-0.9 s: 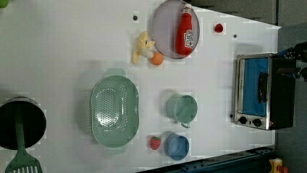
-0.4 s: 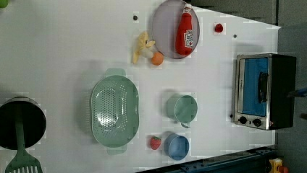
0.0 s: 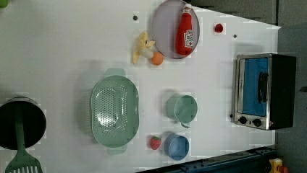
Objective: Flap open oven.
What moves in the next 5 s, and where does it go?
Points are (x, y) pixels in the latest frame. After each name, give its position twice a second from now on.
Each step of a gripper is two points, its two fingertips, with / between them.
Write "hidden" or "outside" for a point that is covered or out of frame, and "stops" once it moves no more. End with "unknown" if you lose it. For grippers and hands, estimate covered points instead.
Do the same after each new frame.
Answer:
blue oven door with black handle: (255, 87) (255, 87) (255, 87) (255, 87) (255, 87) (255, 87) (255, 87) (255, 87) (252, 87) (243, 87) (233, 86)
robot gripper: (300, 90)/(301, 88) (288, 100)/(290, 97) (284, 98)/(285, 95) (279, 96)/(280, 93) (275, 94)/(275, 91) (269, 93)/(269, 91) (264, 93)/(264, 90) (261, 91)/(262, 88) (256, 90)/(256, 87) (240, 90)/(240, 87) (224, 89)/(224, 87)

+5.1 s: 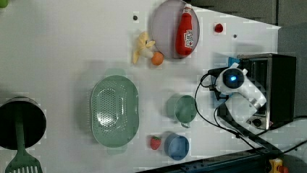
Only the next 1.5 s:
robot gripper: (220, 89)/(220, 86) (210, 89)/(210, 86) (212, 85)/(212, 82) (227, 71)/(227, 68)

